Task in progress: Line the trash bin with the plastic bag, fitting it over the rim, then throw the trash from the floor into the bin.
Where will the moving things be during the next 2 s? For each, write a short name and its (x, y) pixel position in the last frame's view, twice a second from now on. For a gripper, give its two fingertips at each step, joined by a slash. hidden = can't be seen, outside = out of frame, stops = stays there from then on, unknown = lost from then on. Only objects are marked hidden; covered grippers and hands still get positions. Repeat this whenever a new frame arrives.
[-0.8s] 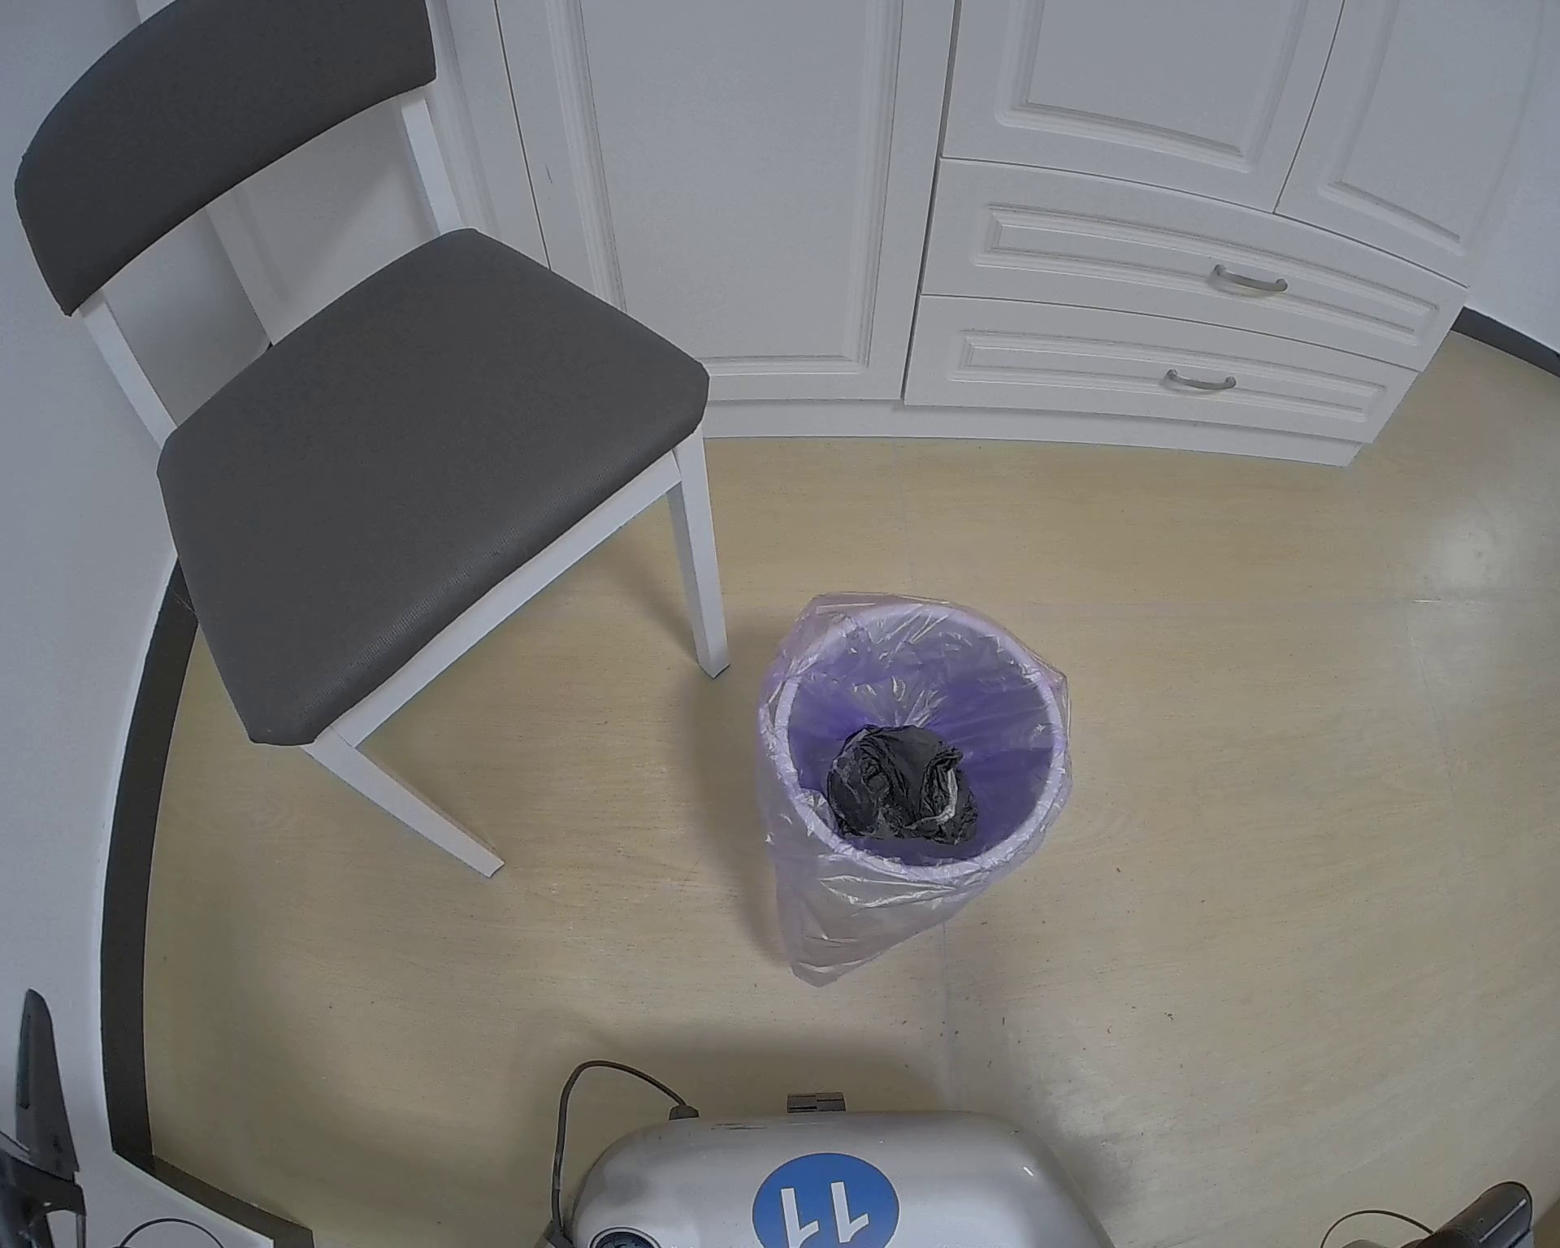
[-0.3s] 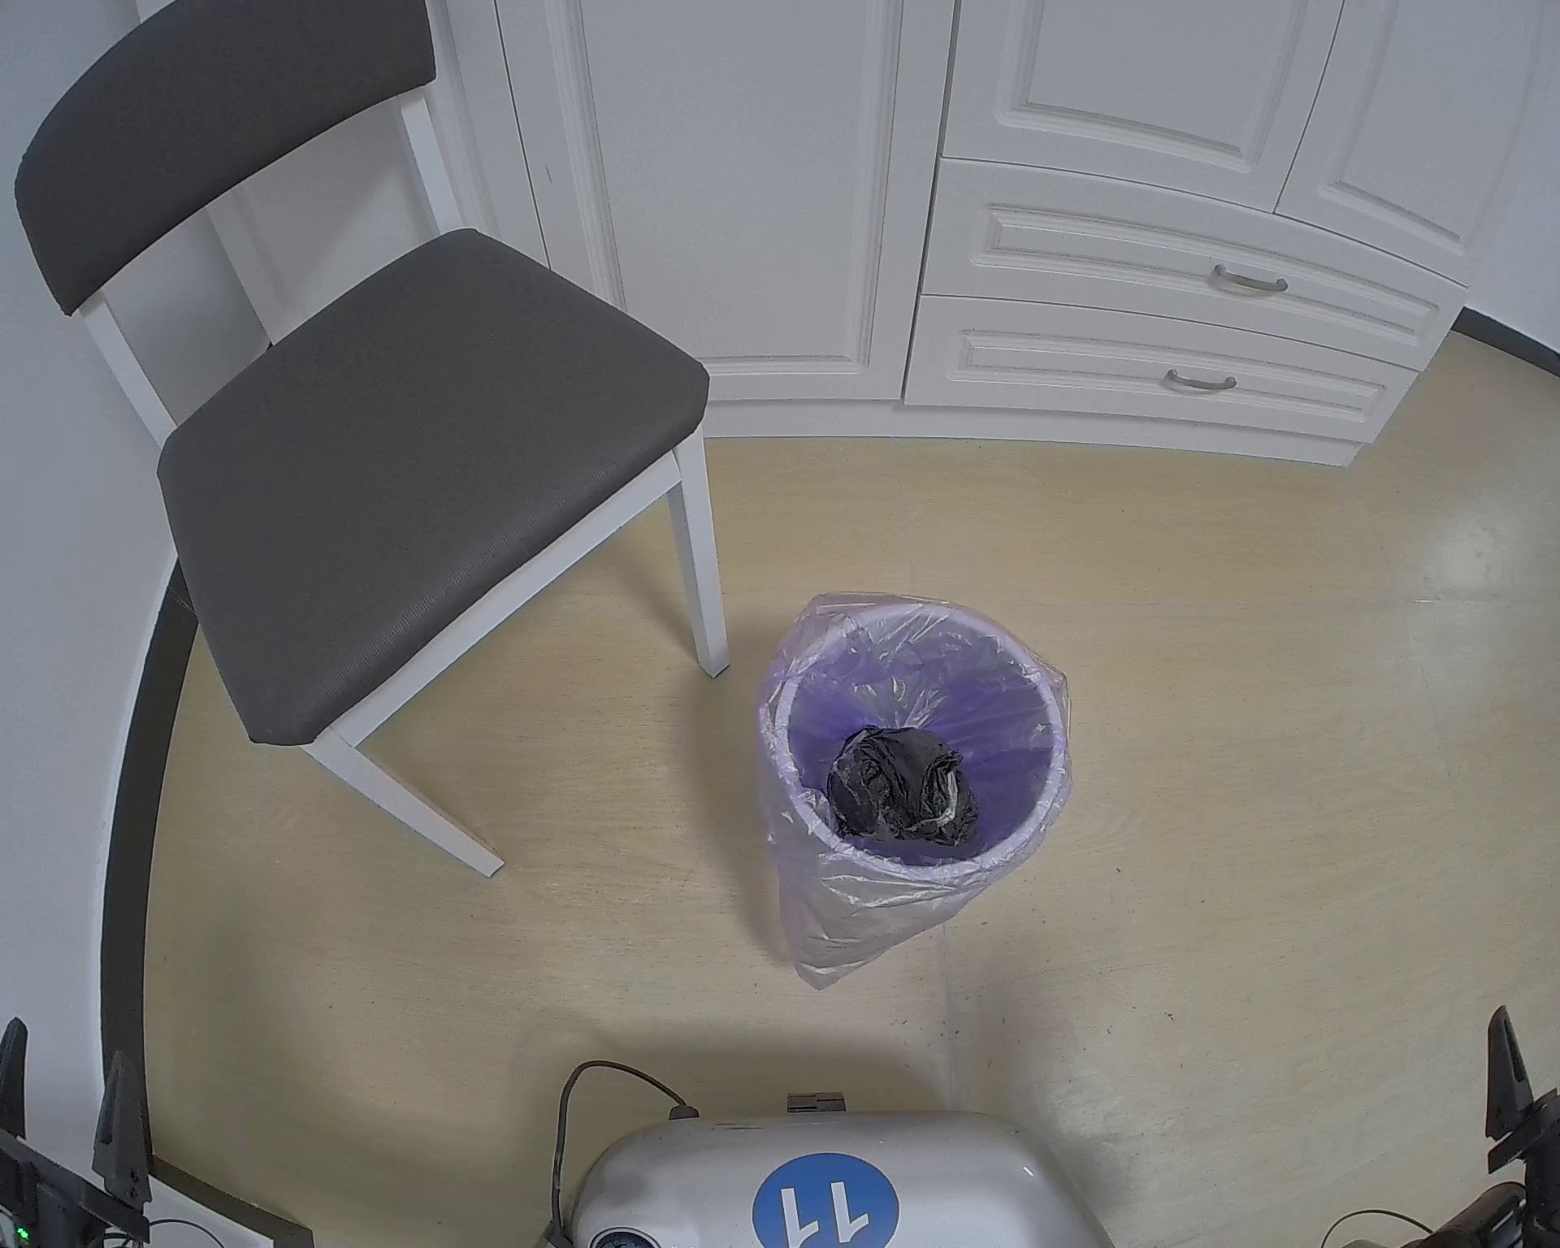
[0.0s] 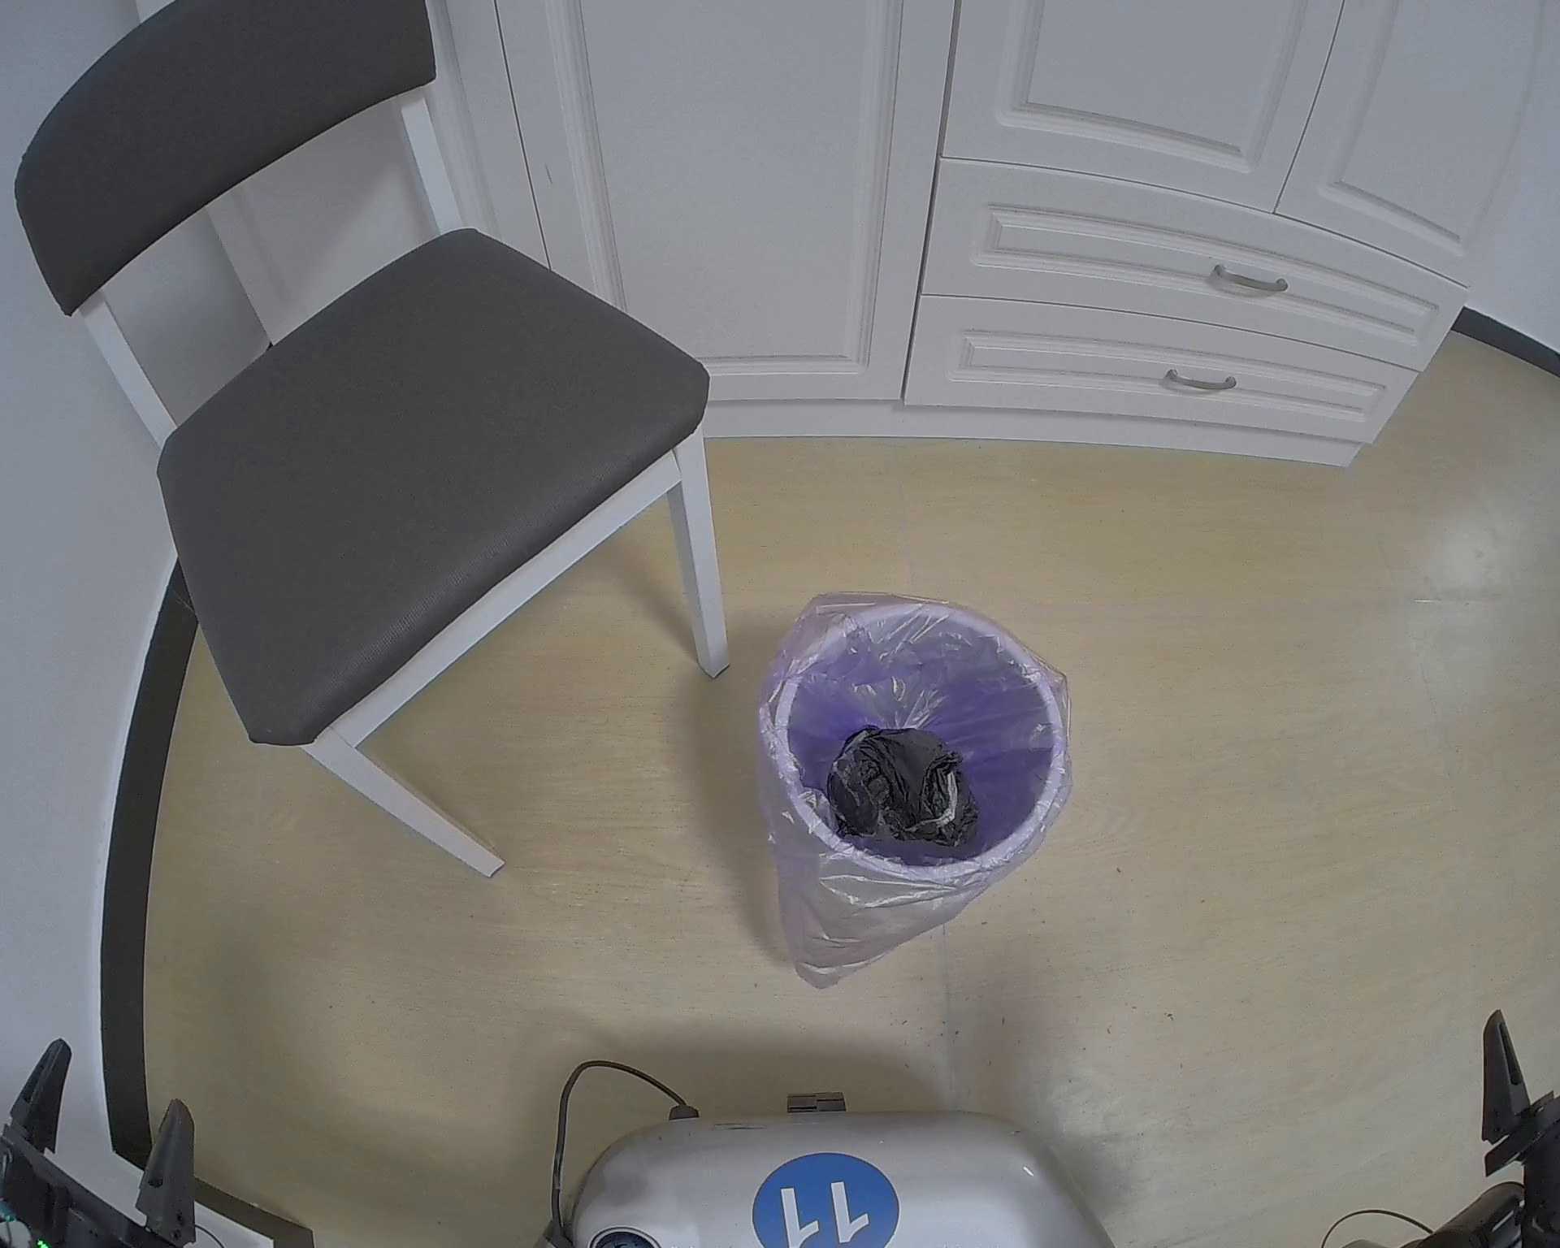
robot's right gripper: (1496, 1018)/outside (1483, 1030)/outside (1470, 1043)/(1551, 996) (1456, 1058)/(1538, 1006) (1453, 1061)/(1538, 1005)

